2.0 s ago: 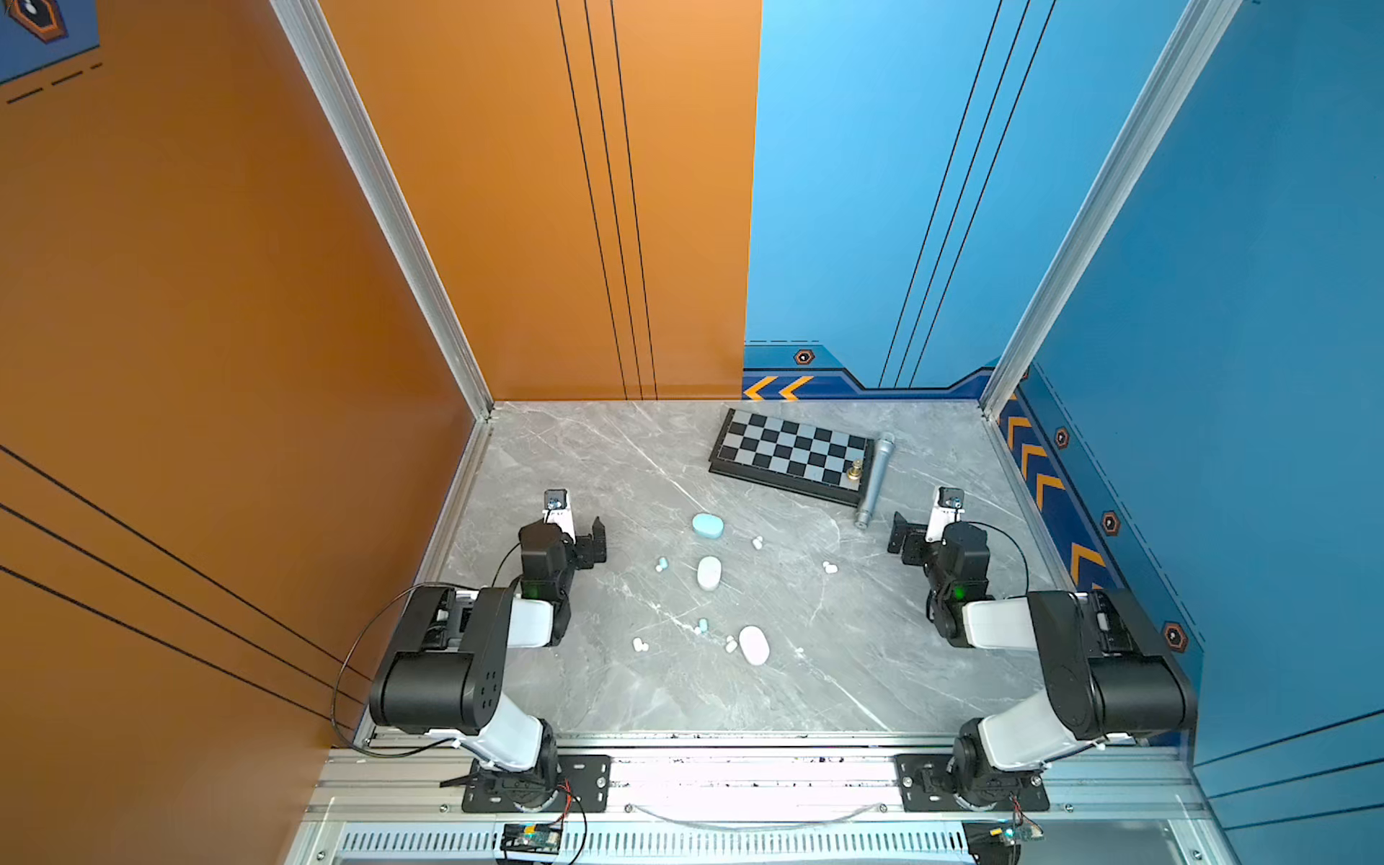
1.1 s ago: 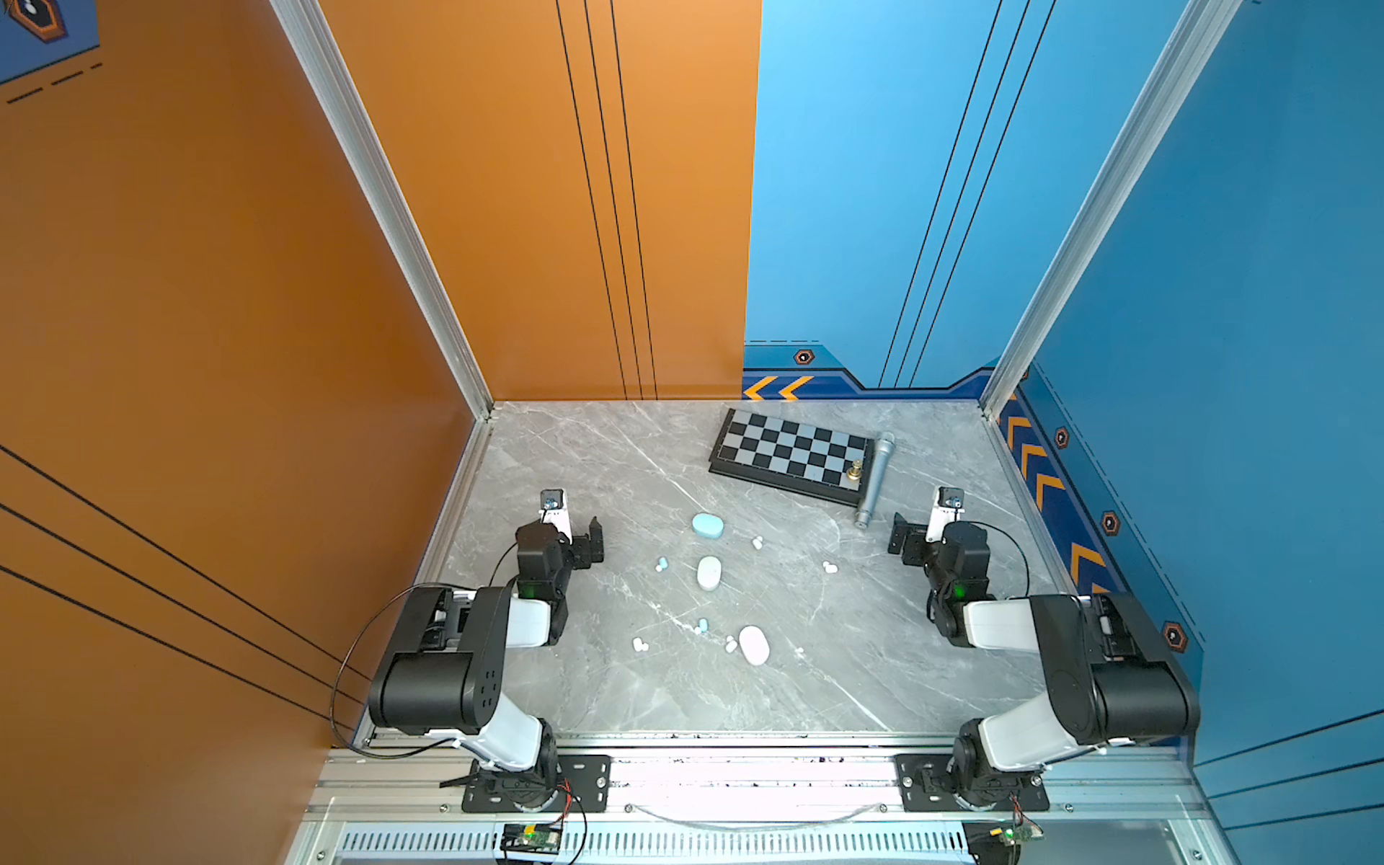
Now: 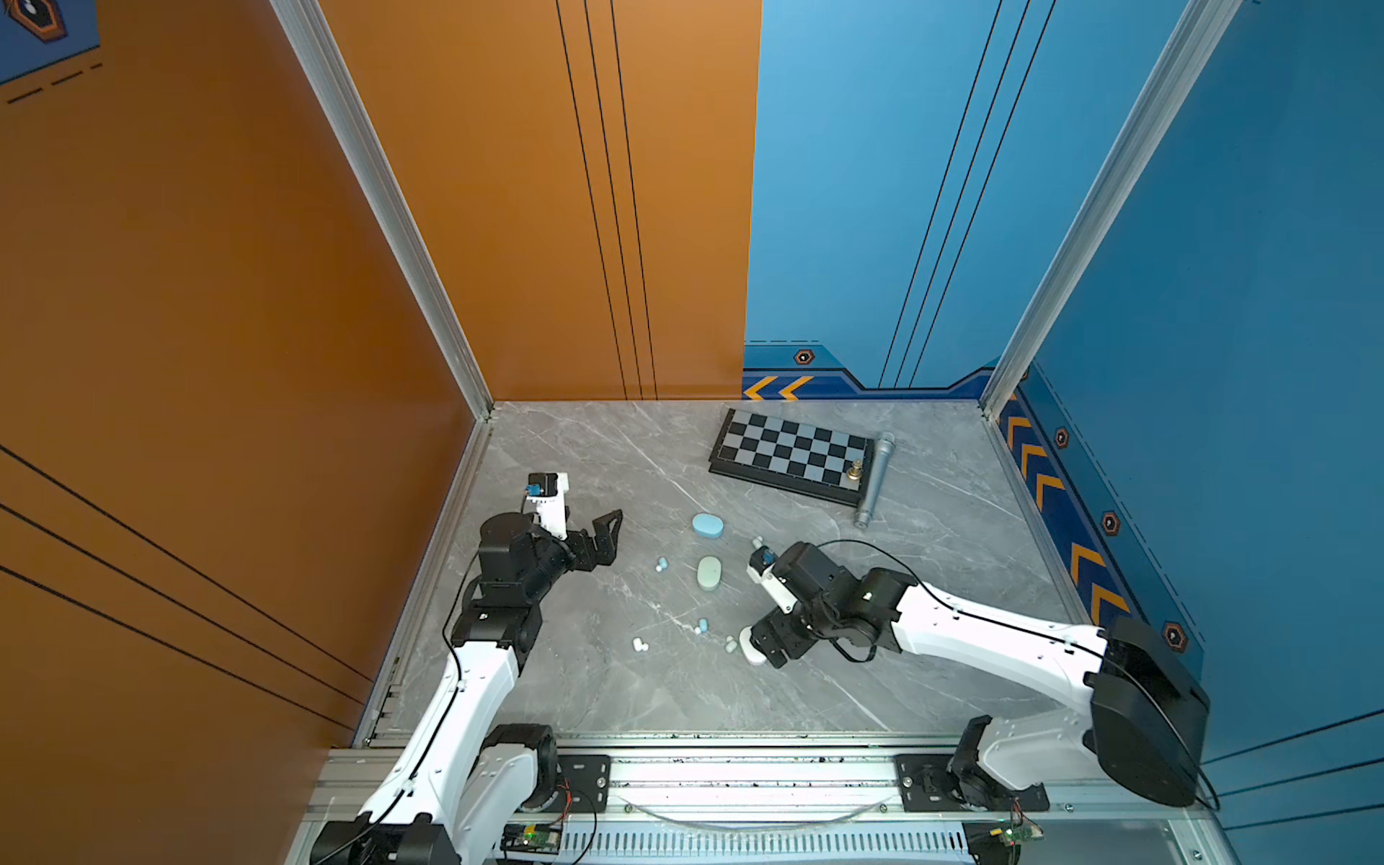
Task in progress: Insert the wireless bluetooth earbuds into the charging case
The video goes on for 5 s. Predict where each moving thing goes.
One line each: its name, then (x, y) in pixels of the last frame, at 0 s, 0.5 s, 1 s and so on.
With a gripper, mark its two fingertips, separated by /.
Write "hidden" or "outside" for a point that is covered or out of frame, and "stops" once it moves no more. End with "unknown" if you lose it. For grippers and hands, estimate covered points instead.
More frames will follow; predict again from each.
white charging case: (752, 644) hidden (755, 639) (757, 636) hidden hidden (768, 588) (793, 497) (788, 460) (780, 458) (767, 464)
robot's left gripper: (569, 510)/(619, 514) (587, 506)/(636, 519) (595, 506)/(644, 522) (615, 509)/(663, 533) (620, 512)/(667, 538) (616, 514)/(664, 540) (617, 515)/(665, 539) (674, 503)/(718, 518) (741, 476)/(780, 486) (765, 447)/(800, 457) (780, 448)/(799, 454)
robot's right gripper: (755, 640)/(793, 609) (745, 660)/(775, 623) (755, 653)/(775, 628) (759, 649)/(774, 629) (748, 639)/(772, 613) (747, 640)/(766, 618) (750, 611)/(766, 598) (788, 479)/(805, 491) (789, 442)/(797, 461) stops

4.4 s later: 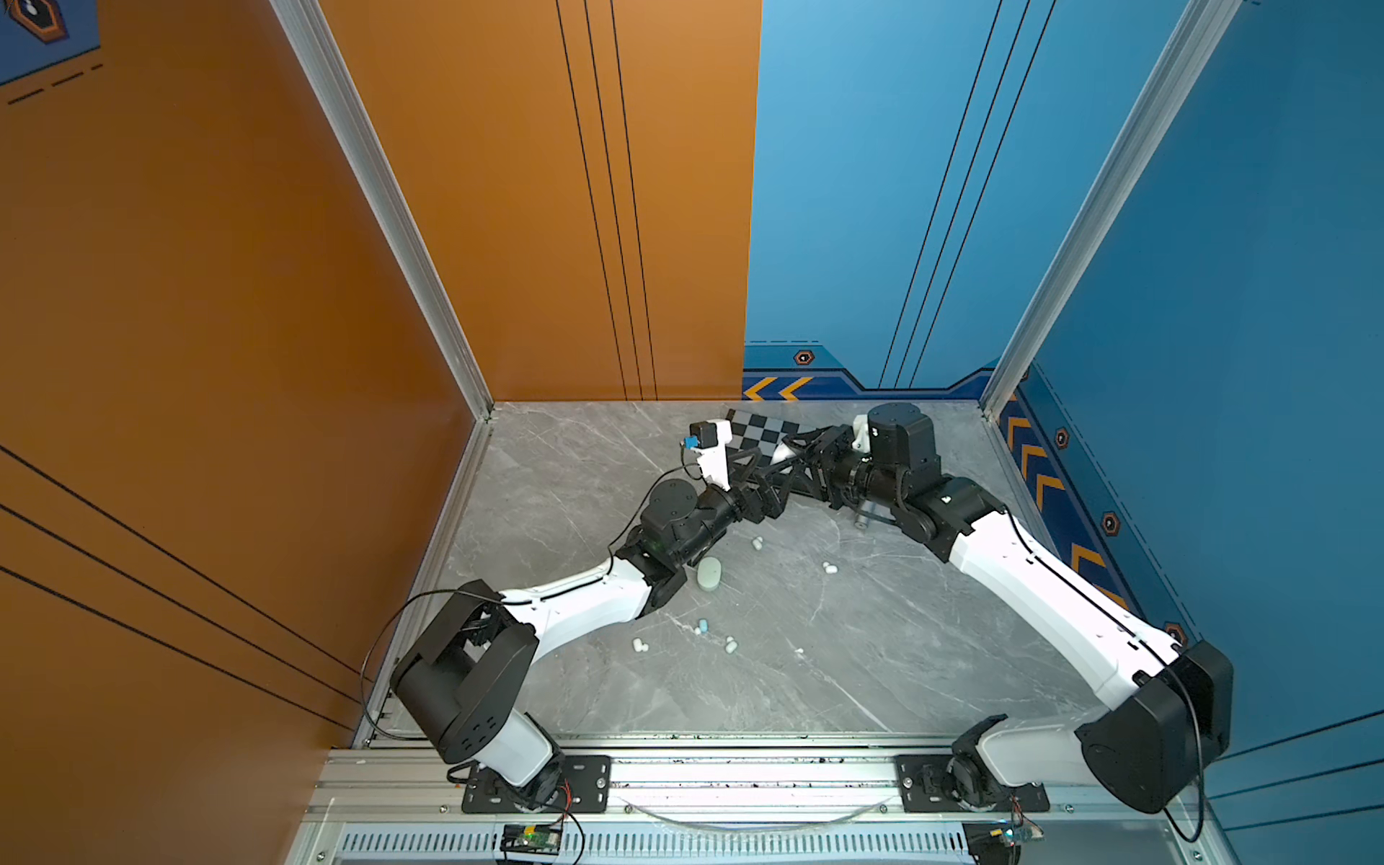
white charging case: (783, 456) (770, 463) (757, 469) (744, 476) (738, 519) (733, 562) (733, 580) (734, 580) stops
robot's left gripper: (761, 451)/(798, 461) (776, 448)/(800, 456) (786, 447)/(796, 452) (741, 473)/(750, 475) (717, 555)/(723, 551) (726, 580)/(731, 574) (729, 586)/(735, 580) (730, 583)/(736, 577) (718, 570)/(733, 568) (707, 563)/(721, 595) (734, 565)/(741, 597)
robot's right gripper: (786, 440)/(792, 461) (786, 437)/(791, 458) (786, 438)/(791, 459) (795, 467)/(816, 476) (791, 583)/(803, 547) (747, 594)/(755, 553) (732, 600)/(738, 565) (731, 592)/(735, 568) (742, 590)/(746, 566) (753, 577)/(756, 555) (748, 595)/(749, 572)

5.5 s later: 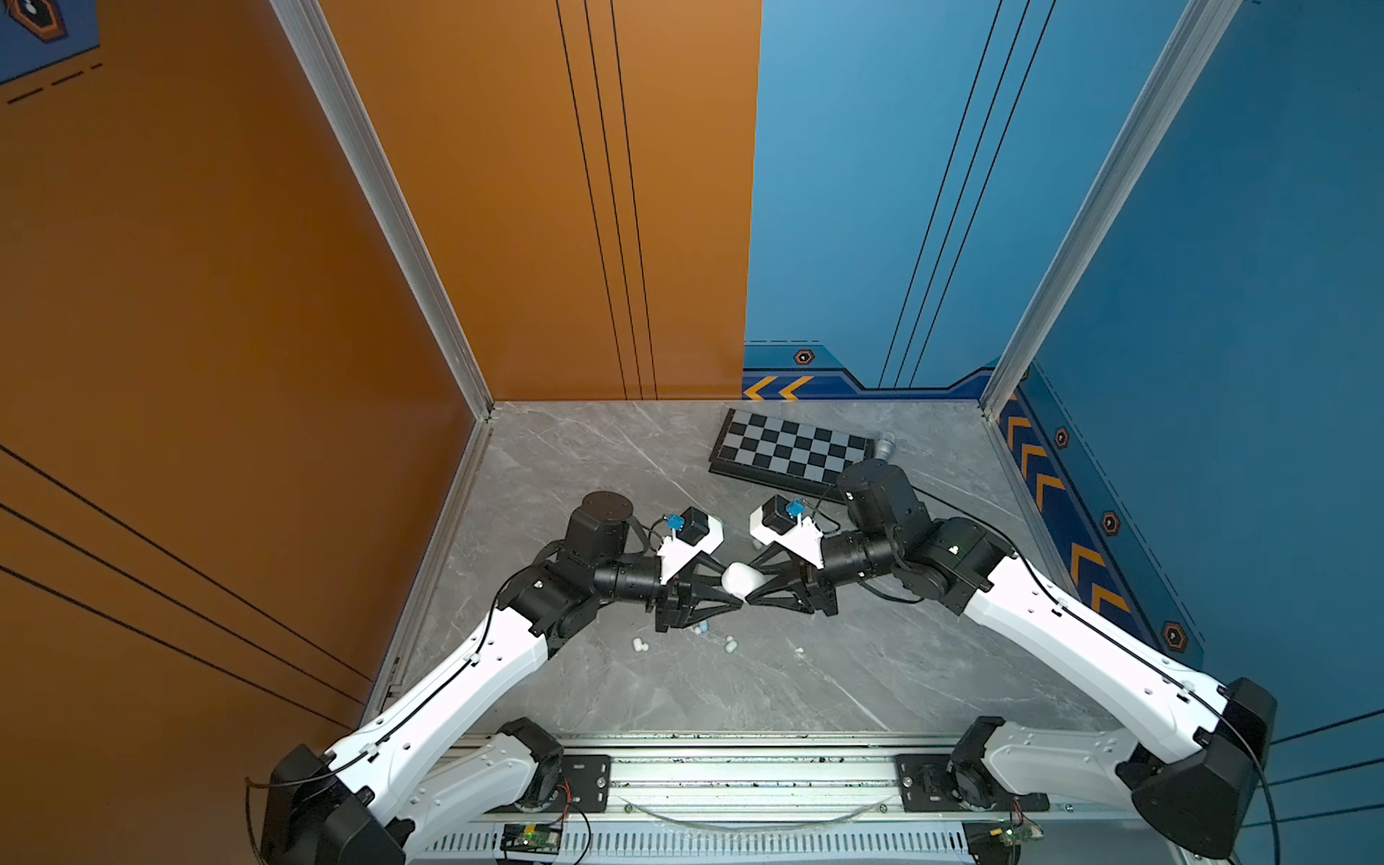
robot's right gripper: (748, 596)/(749, 573) (748, 596)/(749, 572) (749, 596)/(750, 573) (752, 604)/(752, 580) (751, 608)/(750, 584) (750, 601)/(751, 578) (749, 600)/(750, 578) (749, 602)/(751, 573) (750, 592)/(756, 559) (755, 558)/(766, 527) (761, 552)/(768, 534)

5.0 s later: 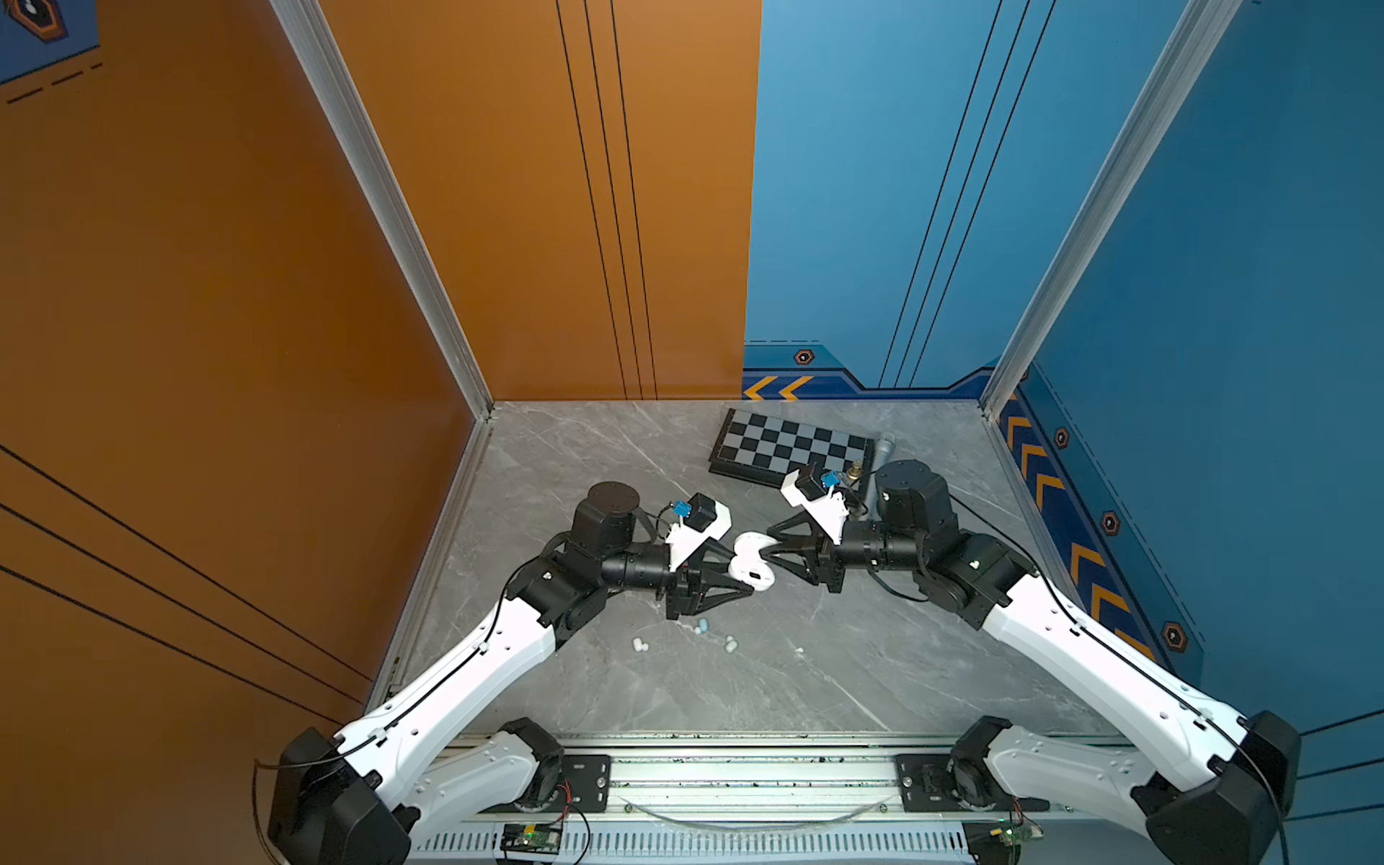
robot's left gripper: (747, 566)/(751, 589) (748, 560)/(753, 582) (733, 539)/(745, 576) (736, 517)/(747, 554) (749, 534)/(752, 548) (750, 539)/(752, 545) (719, 532)/(722, 536) (711, 524)/(714, 527) (720, 535)/(723, 538) stops
robot's right gripper: (761, 552)/(768, 534) (766, 543)/(767, 539) (777, 530)/(779, 526) (767, 539)/(769, 535) (763, 544)/(764, 540) (768, 545)/(777, 526) (841, 512)/(859, 511) (847, 567)/(861, 577) (836, 570)/(847, 585) (830, 559)/(839, 575) (830, 559)/(836, 570)

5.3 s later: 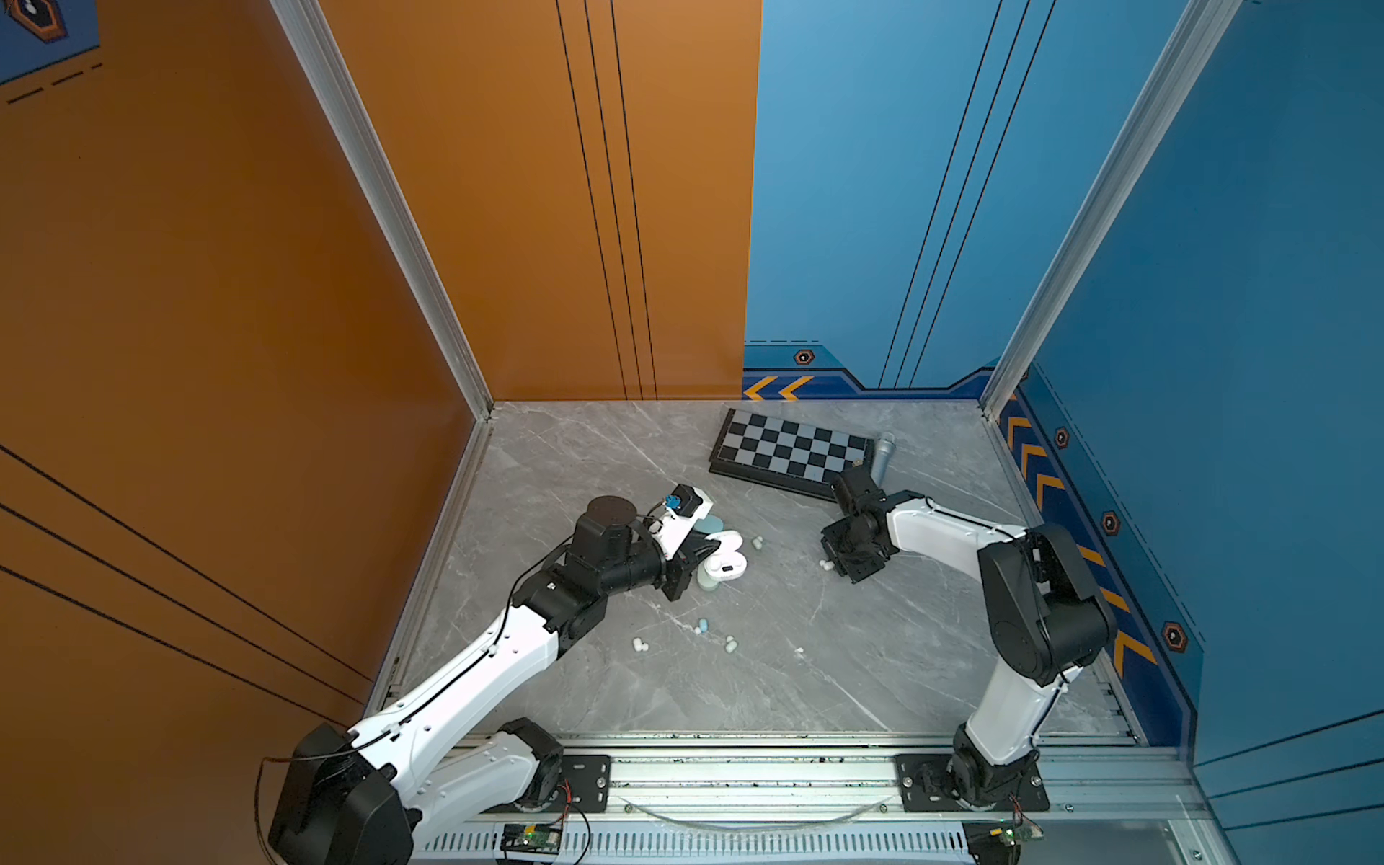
white earbud: (826, 564) (822, 541) (812, 541) (808, 563) (810, 620) (811, 631) hidden hidden (817, 612) stops
robot's left gripper: (715, 540)/(718, 544) (725, 546)/(728, 550) (737, 537)/(740, 541) (746, 531)/(749, 535) (729, 528)/(733, 531) (706, 529)/(710, 533) (705, 530)/(708, 533) (705, 532)/(709, 536) (707, 528)/(711, 532) (714, 532)/(718, 535) (721, 531)/(725, 535)
robot's right gripper: (832, 560)/(836, 567) (827, 535)/(831, 540) (816, 523)/(822, 525) (792, 531)/(798, 531) (800, 530)/(811, 531) (808, 592)/(832, 589) (800, 655)/(826, 642) (827, 631)/(849, 622) (829, 598)/(852, 597) (813, 615)/(830, 616) (815, 617)/(826, 617)

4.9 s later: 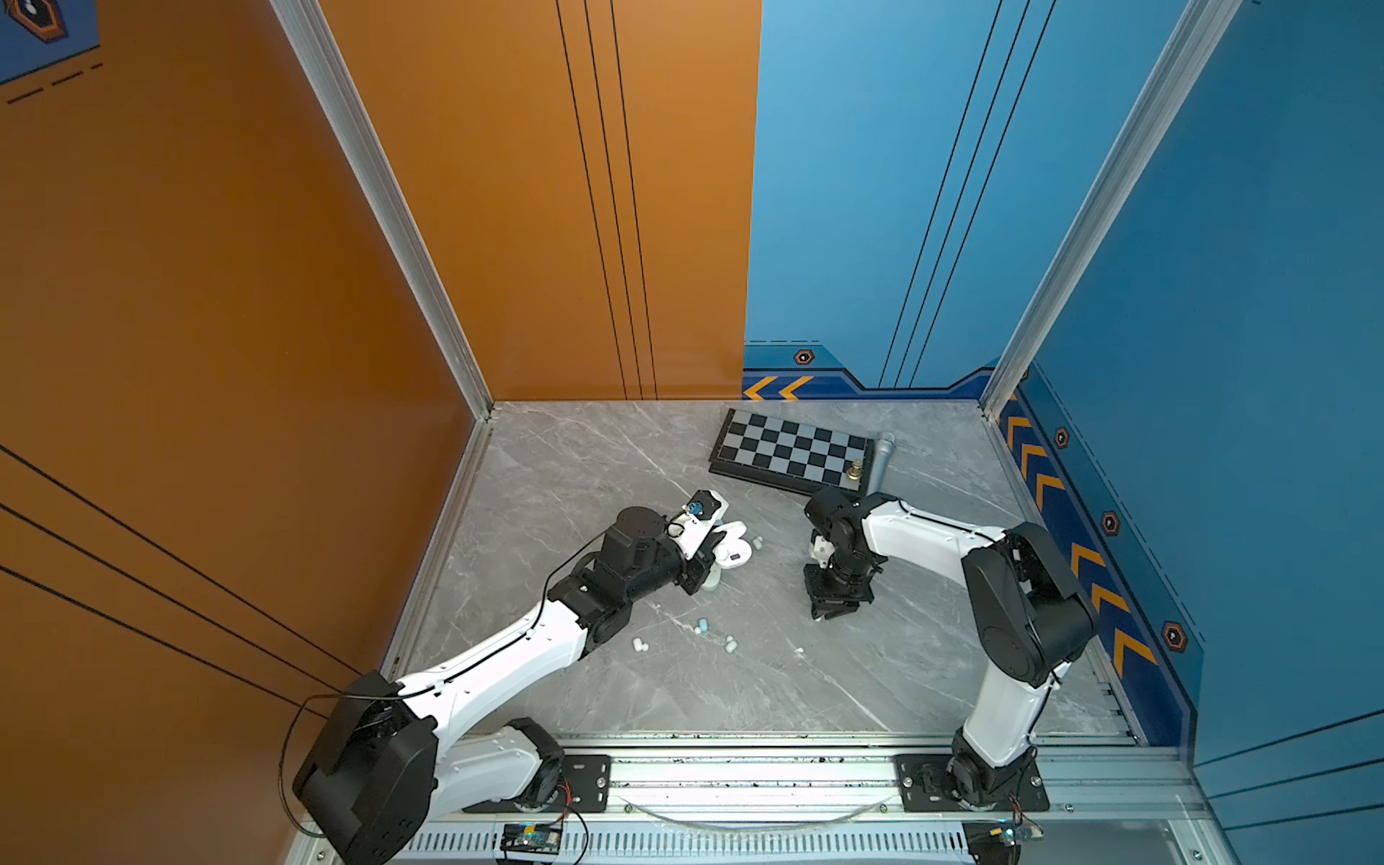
white charging case: (733, 545) (735, 548) (738, 551) (747, 557) (763, 555) (772, 551) stops
white earbud: (817, 612) (817, 614) (816, 614) (811, 583) (793, 560) (783, 557) stops
robot's left gripper: (721, 530)/(724, 534) (723, 534)/(726, 537) (724, 533)/(727, 537) (737, 543)/(740, 547) (757, 538)/(760, 542) (765, 535)/(767, 539) stops
robot's right gripper: (815, 616)/(826, 617) (812, 613)/(825, 614) (814, 611)/(822, 611) (818, 593)/(824, 593) (793, 557)/(798, 558) (786, 554)/(791, 555) stops

